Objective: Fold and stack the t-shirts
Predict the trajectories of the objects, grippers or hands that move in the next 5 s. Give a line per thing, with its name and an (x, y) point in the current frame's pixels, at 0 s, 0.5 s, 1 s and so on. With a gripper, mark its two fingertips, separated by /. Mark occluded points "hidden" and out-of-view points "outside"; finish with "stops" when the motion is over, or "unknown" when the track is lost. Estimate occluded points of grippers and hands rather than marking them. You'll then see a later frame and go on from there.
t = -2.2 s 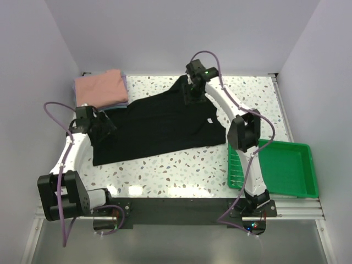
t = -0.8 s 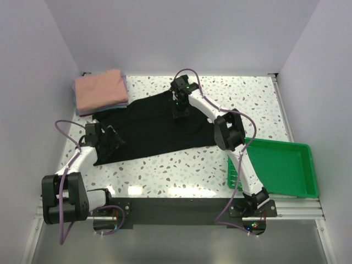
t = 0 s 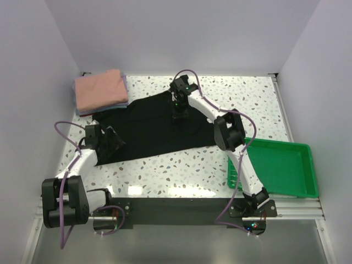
black t-shirt: (158, 125) (158, 125) (158, 125) (158, 125) (159, 127) (161, 132) (162, 136) (159, 144) (158, 144) (158, 145) (158, 148)
robot's left gripper: (112, 154)/(124, 143) (112, 154)/(124, 143) (112, 154)/(124, 143) (111, 155)/(124, 144) (113, 147)/(126, 136) (122, 147)/(134, 137) (120, 157)/(132, 144) (114, 166)/(126, 152) (115, 149)/(128, 136) (118, 157)/(130, 144) (114, 161)/(125, 147)
robot's right gripper: (173, 123)/(175, 123) (172, 124)/(173, 124) (171, 124)/(171, 124) (165, 124)/(175, 123) (192, 114)/(204, 115) (196, 129)/(208, 130) (202, 146)/(213, 146) (201, 156)/(213, 155) (198, 149)/(211, 148) (200, 159)/(212, 158) (201, 168)/(214, 168)

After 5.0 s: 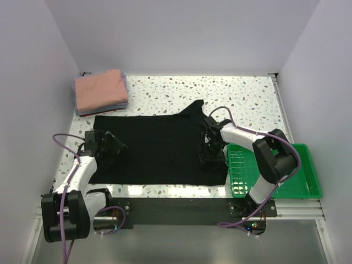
robot's left gripper: (114, 161)/(125, 147) (105, 154)/(118, 140) (102, 132)/(115, 120) (100, 130)/(114, 118) (102, 128)/(115, 117) (103, 128)/(116, 117) (102, 127)/(115, 117) (97, 121)/(106, 114) (93, 119)/(99, 114) (94, 122)/(100, 117) (96, 117)/(96, 117)
robot's right gripper: (202, 169)/(214, 169) (198, 156)/(211, 155) (197, 115)/(207, 117) (201, 96)/(207, 98) (200, 99)/(205, 101) (199, 101)/(203, 102) (201, 104)/(201, 104) (202, 106)/(202, 106) stops

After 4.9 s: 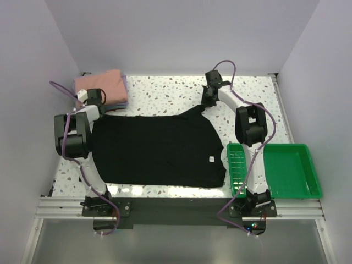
black t-shirt: (157, 149) (157, 149) (157, 148) (158, 142) (160, 136) (159, 139) (159, 144) (159, 148) stops
robot's left gripper: (96, 117)/(96, 117) (96, 122)/(96, 122) (95, 118)/(95, 118) (96, 114)/(96, 114) (99, 107)/(99, 107) (98, 109)/(98, 109) (98, 116)/(98, 116) (98, 127)/(98, 127) (84, 138)/(98, 129) (103, 129)/(116, 121) (114, 138)/(125, 130)
robot's right gripper: (203, 107)/(203, 107) (205, 105)/(205, 105) (205, 97)/(205, 97) (207, 92)/(207, 92) (209, 82)/(209, 82) (213, 100)/(213, 100) (215, 126)/(215, 126) (218, 133)/(218, 133) (217, 150)/(221, 150) (206, 142)/(211, 141) (191, 158)/(195, 156)

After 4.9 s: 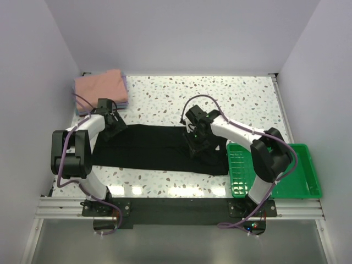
robot's left gripper: (114, 138)/(125, 131) (113, 137)/(124, 129) (113, 136)/(124, 128) (114, 136)/(125, 128) (114, 136)/(125, 129) (113, 136)/(124, 129) (105, 140)/(116, 131) (104, 133)/(114, 124) (102, 129)/(112, 120) (98, 131)/(107, 121) (93, 135)/(102, 125)
robot's right gripper: (191, 157)/(196, 155) (188, 157)/(193, 155) (193, 154)/(193, 154) (189, 155)/(189, 155) (181, 163)/(181, 163) (176, 165)/(179, 164) (185, 135)/(193, 134) (210, 128)/(219, 130) (213, 132)/(221, 133) (216, 133)/(216, 133) (220, 132)/(220, 132)

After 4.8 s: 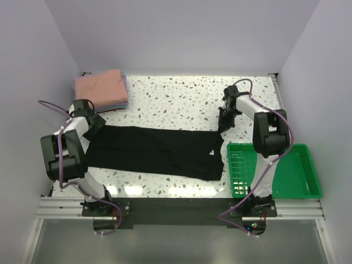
black t-shirt: (156, 151) (157, 151) (157, 151) (157, 151) (157, 151) (157, 149) (159, 145) (159, 145) (159, 144) (160, 141) (162, 136)
robot's left gripper: (93, 135)/(103, 125) (90, 128)/(98, 120) (93, 127)/(99, 123) (96, 128)/(99, 125) (97, 126)/(97, 126) (95, 127)/(95, 127) (89, 127)/(101, 120) (107, 119)/(122, 112) (122, 135)/(138, 130) stops
robot's right gripper: (219, 132)/(219, 132) (220, 132)/(220, 132) (220, 132)/(220, 132) (220, 131)/(220, 131) (220, 131)/(220, 131) (221, 128)/(221, 128) (217, 118)/(220, 119) (214, 108)/(223, 110) (202, 129)/(208, 130) (202, 119)/(208, 120) (197, 104)/(205, 106)

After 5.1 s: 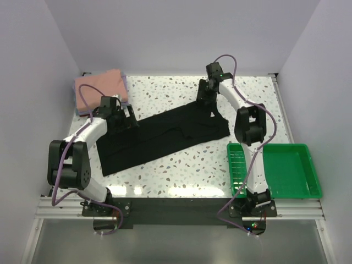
black t-shirt: (162, 136) (162, 136) (162, 136) (162, 135) (163, 133) (177, 133) (188, 137) stops
robot's left gripper: (123, 130)/(138, 125) (126, 131)/(141, 126) (126, 137)/(141, 133) (127, 138)/(141, 134) (141, 143)/(155, 138) (162, 152)/(175, 147) (179, 158)/(192, 156) (166, 149)/(182, 149) (147, 166)/(163, 167) (144, 173)/(160, 171) (144, 174)/(159, 173)
robot's right gripper: (197, 102)/(205, 104) (181, 118)/(185, 118) (181, 132)/(184, 132) (182, 127)/(185, 127) (185, 113)/(189, 113) (188, 110)/(194, 110) (191, 114)/(197, 114) (188, 114)/(196, 114) (192, 173)/(199, 173) (199, 191)/(206, 191) (200, 192)/(207, 193)

